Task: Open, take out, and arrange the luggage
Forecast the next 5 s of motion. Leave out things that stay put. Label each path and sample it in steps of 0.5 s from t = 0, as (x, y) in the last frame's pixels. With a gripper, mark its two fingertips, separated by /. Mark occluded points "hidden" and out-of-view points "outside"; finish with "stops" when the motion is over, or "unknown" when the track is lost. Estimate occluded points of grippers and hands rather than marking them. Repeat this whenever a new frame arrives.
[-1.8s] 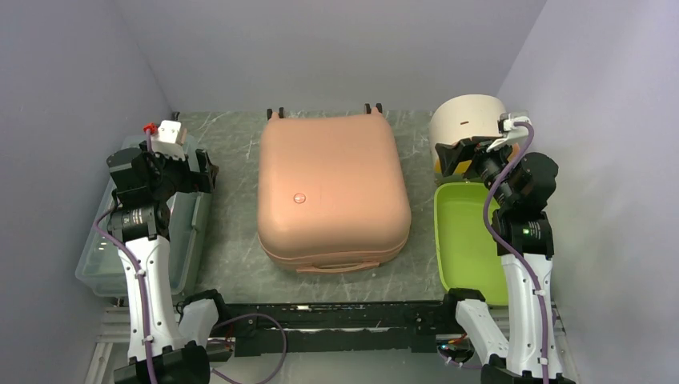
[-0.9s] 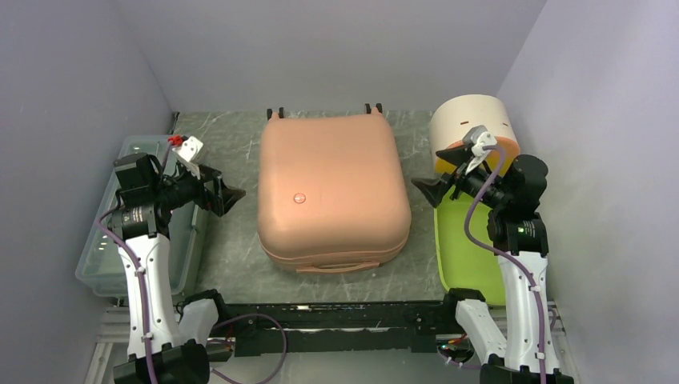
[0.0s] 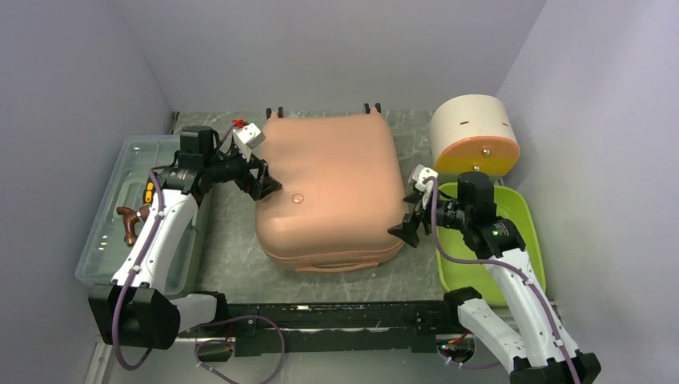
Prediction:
pink hard-shell suitcase: (331, 191) (331, 191) (331, 191) (331, 191) (331, 191) (331, 191) (332, 187) (333, 179) stops
left gripper: (258, 199)/(281, 187) (259, 178)/(277, 157) (259, 156)/(272, 128) (262, 133)/(269, 100) (267, 118)/(269, 83) (275, 117)/(276, 83) (278, 121)/(282, 89) (266, 128)/(274, 96) (263, 130)/(272, 99) (258, 138)/(268, 106) (252, 145)/(263, 112)
right gripper: (388, 230)/(405, 198) (393, 224)/(417, 186) (397, 217)/(430, 174) (392, 211)/(424, 169) (381, 221)/(398, 185) (386, 245)/(396, 205) (392, 237)/(410, 197) (405, 218)/(436, 177) (407, 209)/(443, 170) (406, 202)/(442, 166) (411, 201)/(449, 159)

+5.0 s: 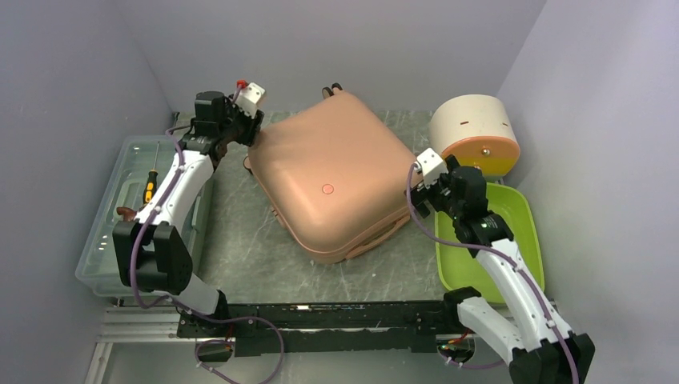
left gripper: (251, 145)/(262, 112) (241, 197)/(258, 166) (241, 183)/(257, 155) (243, 163)/(257, 137) (246, 158)/(258, 131) (247, 159)/(259, 131) (250, 166)/(260, 137) (251, 168)/(259, 138) (250, 161)/(258, 131) (251, 160)/(259, 130) (254, 160)/(260, 126)
right gripper: (412, 200)/(450, 158) (413, 174)/(458, 137) (407, 163)/(449, 124) (402, 162)/(438, 118) (387, 189)/(412, 138) (375, 199)/(396, 147) (384, 155)/(418, 116) (384, 134)/(425, 100) (368, 154)/(406, 111) (372, 147)/(415, 109) (389, 131)/(431, 101)

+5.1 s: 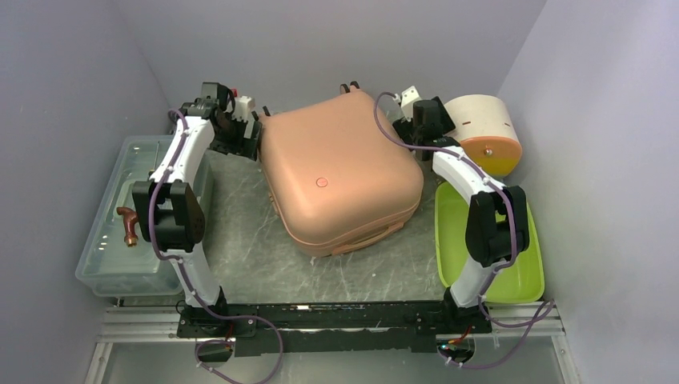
pink hard-shell suitcase: (339, 172) (333, 174) (325, 177) (332, 178) (346, 180) (349, 180) (345, 179) (339, 177) (314, 162) stops
left gripper: (256, 160)/(261, 125) (248, 148)/(257, 110) (246, 142)/(254, 108) (258, 140)/(268, 108) (279, 144)/(291, 112) (266, 167)/(280, 132) (251, 180)/(266, 142) (243, 174)/(259, 135) (239, 174)/(254, 134) (243, 199)/(257, 161) (247, 219)/(261, 183)
right gripper: (395, 125)/(437, 99) (385, 140)/(426, 105) (371, 152)/(408, 111) (356, 169)/(388, 122) (348, 185)/(376, 135) (388, 201)/(419, 152) (397, 228)/(423, 178) (381, 242)/(400, 195) (342, 220)/(362, 177) (383, 139)/(431, 100) (378, 97)/(420, 69)

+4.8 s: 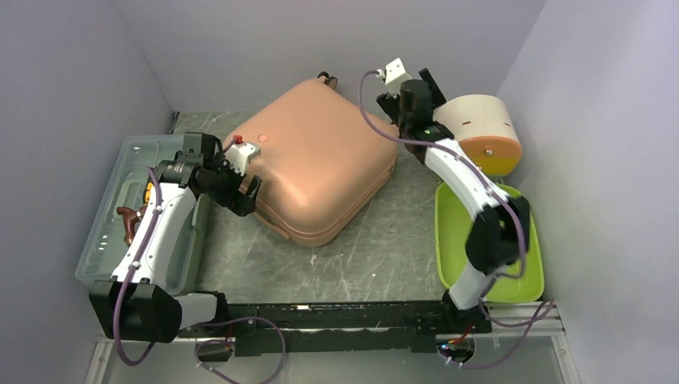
left gripper: (246, 215)/(260, 178) (248, 227)/(263, 193) (252, 218)/(266, 183) (245, 181)/(258, 145) (255, 196)/(274, 160) (279, 206)/(305, 176) (291, 212)/(323, 190) (302, 218)/(338, 203) (280, 207)/(315, 190) (264, 207)/(294, 185) (279, 231)/(305, 206)
right gripper: (379, 100)/(423, 71) (376, 92)/(414, 64) (376, 110)/(414, 80) (374, 126)/(412, 90) (379, 119)/(413, 90) (388, 119)/(415, 96) (389, 125)/(414, 102) (389, 131)/(414, 108) (376, 160)/(401, 131) (369, 194)/(395, 157) (380, 231)/(405, 180)

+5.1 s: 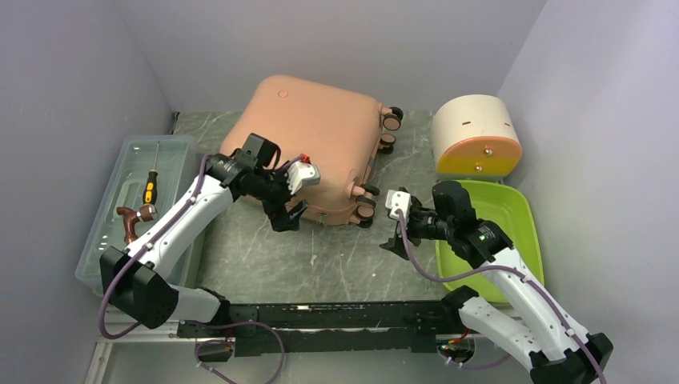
pink hard-shell suitcase: (307, 151) (307, 151) (311, 143) (311, 141) (311, 140) (311, 140) (314, 135) stops
left gripper: (280, 230)/(306, 205) (276, 221)/(302, 193) (285, 213)/(310, 186) (273, 201)/(296, 170) (262, 182)/(280, 147) (251, 138)/(256, 100) (256, 138)/(248, 101) (256, 145)/(245, 107) (254, 153)/(244, 115) stops
right gripper: (381, 245)/(402, 191) (369, 254)/(363, 219) (360, 216)/(375, 179) (363, 218)/(380, 181) (362, 219)/(380, 181) (346, 218)/(365, 176) (370, 196)/(384, 167) (366, 201)/(378, 175) (352, 215)/(362, 190) (351, 209)/(359, 190) (350, 200)/(357, 189)

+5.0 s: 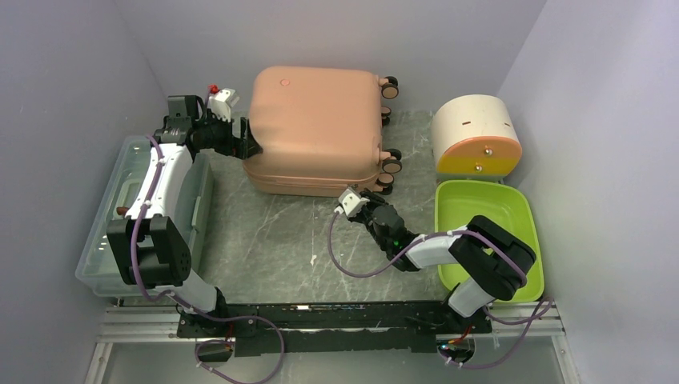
right gripper: (350, 199)/(356, 189) (350, 197)/(356, 188) (349, 191)/(355, 186) (349, 189)/(354, 185) (349, 189)/(353, 185) (350, 189)/(354, 185) (349, 189)/(353, 184) (346, 189)/(350, 184) (347, 183)/(352, 179) (344, 183)/(350, 179) (339, 186)/(345, 181)

